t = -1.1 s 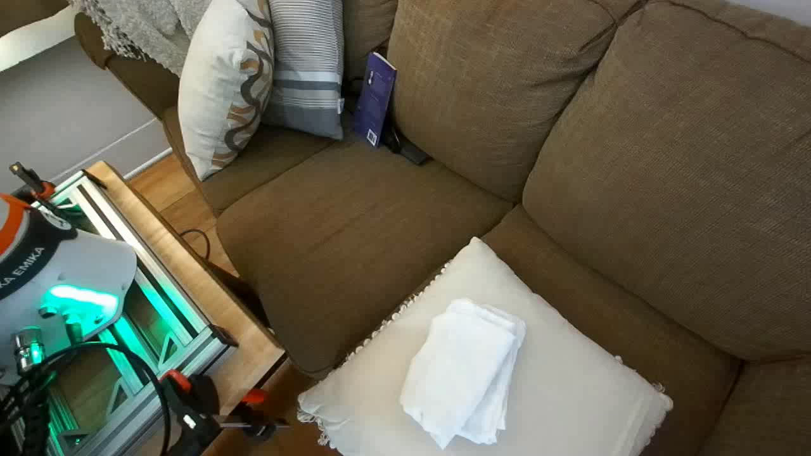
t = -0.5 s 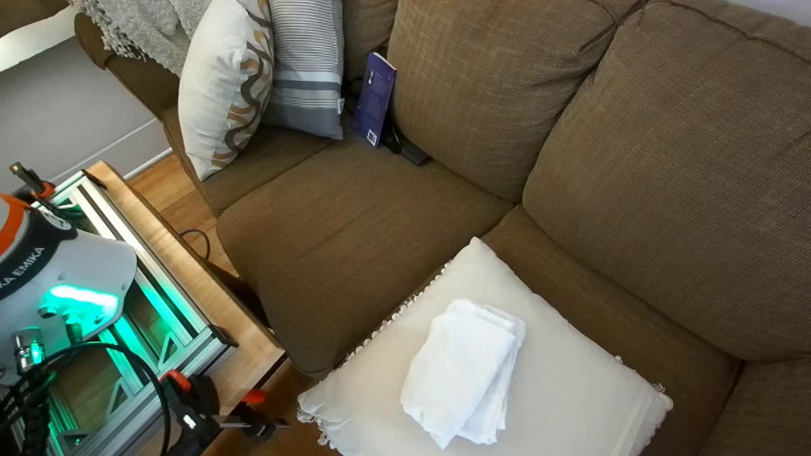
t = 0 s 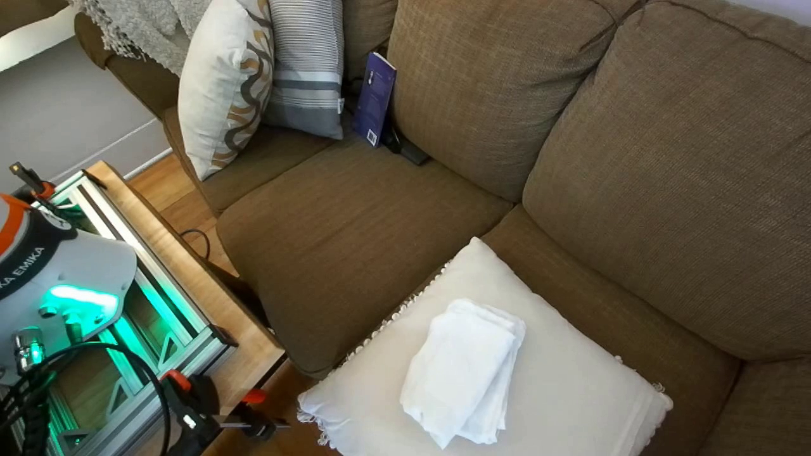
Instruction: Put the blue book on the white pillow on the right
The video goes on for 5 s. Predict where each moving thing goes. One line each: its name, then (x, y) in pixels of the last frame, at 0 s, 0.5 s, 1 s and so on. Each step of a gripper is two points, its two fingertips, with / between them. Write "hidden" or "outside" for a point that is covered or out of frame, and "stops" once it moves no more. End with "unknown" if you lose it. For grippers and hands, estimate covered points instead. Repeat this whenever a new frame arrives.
gripper: outside (329, 23)/(315, 6) (315, 16)/outside (295, 63)/(307, 39) (305, 71)/(322, 47) (344, 77)/(368, 58) (354, 79)/(376, 62) (360, 72)/(380, 53) (372, 85)/(393, 66) (363, 90)/(378, 82) (365, 69)/(380, 55)

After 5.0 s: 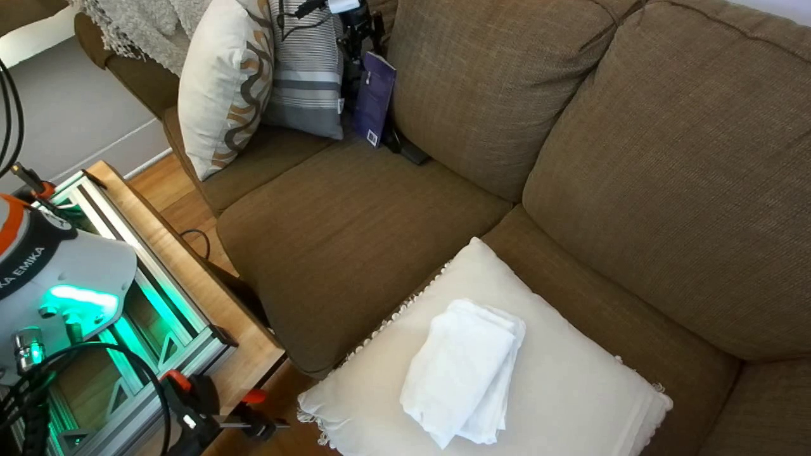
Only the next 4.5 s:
blue book: (374, 99) (374, 99) (374, 99) (375, 100) (376, 101) (368, 101) (362, 99) (360, 95) (390, 75) (410, 71)
gripper: (365, 69)/(380, 55) (364, 52)/(378, 25) (374, 75)/(391, 51) (377, 92)/(398, 71) (376, 90)/(397, 70) (374, 97)/(395, 82) (369, 85)/(377, 80) (357, 79)/(359, 77) (388, 50)/(391, 47) (395, 35)/(399, 32)

